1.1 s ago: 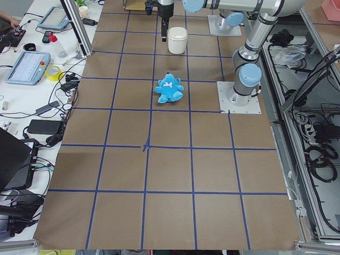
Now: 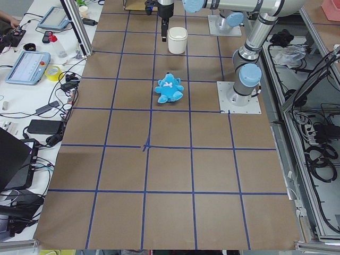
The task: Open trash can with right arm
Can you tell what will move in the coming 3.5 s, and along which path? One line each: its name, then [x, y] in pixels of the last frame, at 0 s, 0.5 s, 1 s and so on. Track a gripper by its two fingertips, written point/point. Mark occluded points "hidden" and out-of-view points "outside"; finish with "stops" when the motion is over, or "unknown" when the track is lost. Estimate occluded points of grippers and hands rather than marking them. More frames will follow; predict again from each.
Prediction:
right gripper: [166, 16]/[166, 15] [170, 16]/[170, 16] [174, 18]/[174, 18] [177, 29]/[177, 28] [177, 28]/[177, 27] [175, 17]/[175, 17] [171, 17]/[171, 16] [167, 16]/[167, 16]

